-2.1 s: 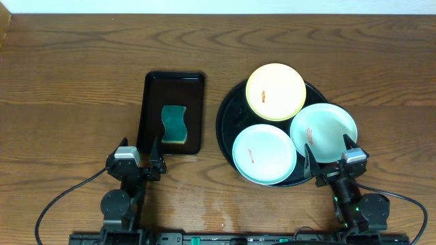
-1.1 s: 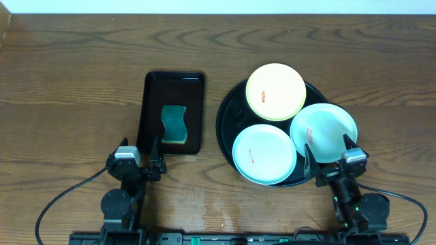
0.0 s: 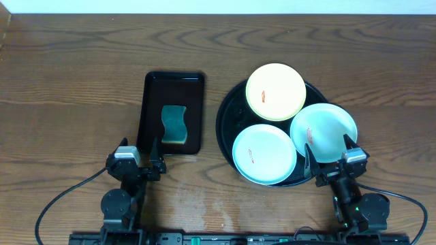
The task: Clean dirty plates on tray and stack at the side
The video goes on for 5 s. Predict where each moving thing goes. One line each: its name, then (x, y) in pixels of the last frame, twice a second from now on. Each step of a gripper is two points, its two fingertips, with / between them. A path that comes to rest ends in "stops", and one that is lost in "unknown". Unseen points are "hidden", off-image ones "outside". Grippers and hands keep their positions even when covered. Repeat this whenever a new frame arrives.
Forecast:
green and yellow sponge: (174, 125) (174, 125) (174, 125) (174, 125) (174, 125) (175, 125) (178, 126) (173, 125) (171, 121) (185, 122) (221, 124)
light blue plate: (264, 154) (264, 154) (264, 154) (264, 154) (264, 154) (264, 154) (264, 154) (264, 154) (263, 152) (258, 146) (257, 143)
robot's left gripper: (126, 140)/(155, 139) (123, 131)/(153, 131) (115, 122)/(148, 119) (134, 124)/(163, 119) (141, 126)/(168, 120) (155, 123)/(175, 119) (176, 123)/(177, 123) (167, 118)/(169, 117) (169, 118)/(171, 117) (174, 118)/(176, 118) (210, 113)/(211, 113)
robot's right gripper: (307, 144)/(343, 136) (312, 139)/(348, 132) (304, 114)/(337, 105) (287, 103)/(313, 102) (287, 108)/(313, 108) (290, 114)/(316, 115) (292, 116)/(317, 117) (291, 142)/(304, 142) (289, 158)/(297, 159) (286, 145)/(286, 145) (285, 145)/(285, 145)

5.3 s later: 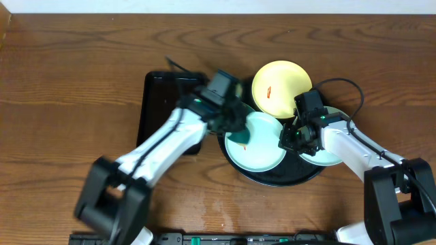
green and yellow sponge: (240, 125) (240, 135) (242, 137) (251, 133) (241, 136) (225, 126) (192, 114) (171, 120) (170, 125) stops
light blue plate: (256, 142) (256, 141) (255, 140) (254, 138) (254, 138) (254, 138) (255, 139) (256, 138) (267, 118) (264, 120) (260, 108)
robot's left gripper: (239, 121)/(241, 121) (249, 140)/(251, 140) (227, 133)/(229, 133) (261, 135)/(262, 135) (240, 138)/(242, 138) (215, 118)/(217, 118) (177, 104)/(179, 103) (164, 119)/(179, 115) (154, 104)/(179, 97) stops
robot's right gripper: (285, 145)/(285, 145) (285, 145)/(285, 145) (284, 145)/(284, 145) (284, 145)/(284, 145) (284, 145)/(284, 145) (284, 145)/(284, 145) (284, 145)/(284, 145) (285, 145)/(285, 145) (303, 113)/(303, 113) (290, 111)/(290, 111) (287, 104)/(287, 104)

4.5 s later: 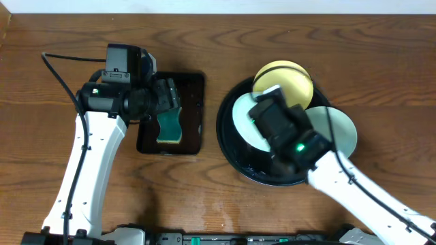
light blue plate: (264, 120) (260, 108) (263, 104) (288, 99) (313, 94) (357, 99) (397, 116) (390, 123) stops
light blue plate: (323, 136) (323, 136) (323, 136) (323, 136) (323, 136) (323, 136) (323, 136) (323, 136) (322, 136) (320, 132) (315, 130)
yellow plate: (283, 89) (283, 89) (283, 89) (283, 89) (283, 89) (283, 89) (283, 89) (283, 89) (282, 89) (279, 88) (274, 86)
robot's right gripper: (290, 111)/(290, 111) (287, 104)/(287, 104) (290, 101)/(290, 101) (291, 101)/(291, 101) (309, 111)/(309, 111) (405, 118)/(405, 118) (419, 139)/(421, 144) (373, 122)/(383, 132) (355, 128)/(366, 133) (353, 141)/(353, 141) (348, 136)/(348, 136)

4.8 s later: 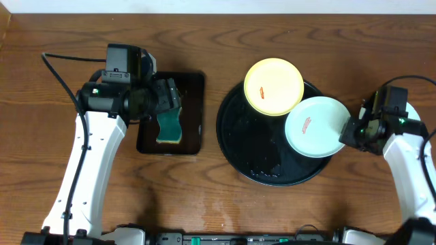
green and yellow sponge: (170, 125) (170, 125) (170, 125) (170, 125) (170, 125) (170, 125) (170, 125) (172, 126) (193, 121) (219, 115) (262, 140)
light blue plate: (318, 127) (311, 134) (288, 138) (268, 141) stops
robot's left gripper: (152, 103)/(178, 95) (152, 103)/(178, 95) (152, 103)/(178, 95) (152, 103)/(178, 95) (152, 103)/(178, 95) (153, 116)/(179, 108) (150, 125)/(170, 119) (167, 126)/(174, 124) (171, 128)/(173, 128) (218, 112)/(220, 112) (262, 140)/(264, 140)
robot's right gripper: (349, 137)/(349, 137) (345, 140)/(345, 140) (316, 157)/(316, 157) (294, 136)/(303, 135) (296, 138)/(304, 138) (296, 140)/(297, 140) stops

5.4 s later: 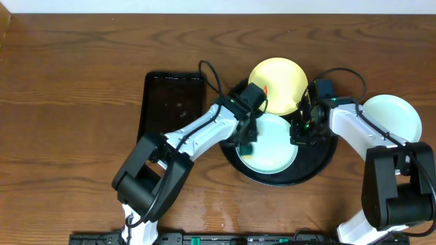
green and yellow sponge: (247, 140) (251, 136) (268, 145) (252, 134) (261, 133) (273, 139) (264, 144) (238, 130) (199, 119) (170, 120) (172, 127)
light blue plate: (266, 144) (264, 141) (264, 141) (263, 137) (266, 137) (268, 138) (268, 138) (264, 136) (264, 136) (265, 132) (268, 120)
yellow plate: (278, 86) (285, 86) (285, 86) (293, 88) (298, 88) stops
robot's left gripper: (239, 140)/(241, 140) (253, 134)/(254, 134) (262, 144)/(264, 144) (237, 130)/(238, 130) (263, 127)/(265, 127) (276, 142)/(277, 142) (256, 145)/(258, 145) (232, 126)/(233, 126) (179, 106)/(181, 106) (161, 121)/(173, 117) (152, 105)/(178, 96)
robot's right gripper: (295, 142)/(295, 142) (293, 142)/(293, 142) (293, 142)/(293, 142) (292, 142)/(292, 142) (294, 141)/(294, 141) (297, 141)/(297, 141) (296, 141)/(296, 141) (293, 141)/(293, 141) (294, 141)/(294, 141) (294, 141)/(294, 141) (300, 120)/(300, 120)

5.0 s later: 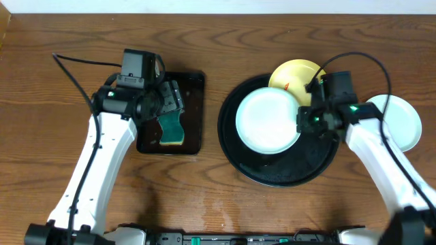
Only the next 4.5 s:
light blue plate: (268, 120) (277, 114) (275, 113) (273, 111) (273, 110) (273, 110) (276, 111) (274, 113) (266, 115) (268, 116)
robot's right gripper: (300, 120)/(300, 120) (311, 111)/(311, 111) (301, 108)/(301, 108) (298, 108)/(298, 108) (298, 107)/(298, 107) (295, 106)/(295, 106) (296, 106)/(296, 106) (306, 105)/(306, 105) (281, 111)/(281, 111) (284, 110)/(284, 110)

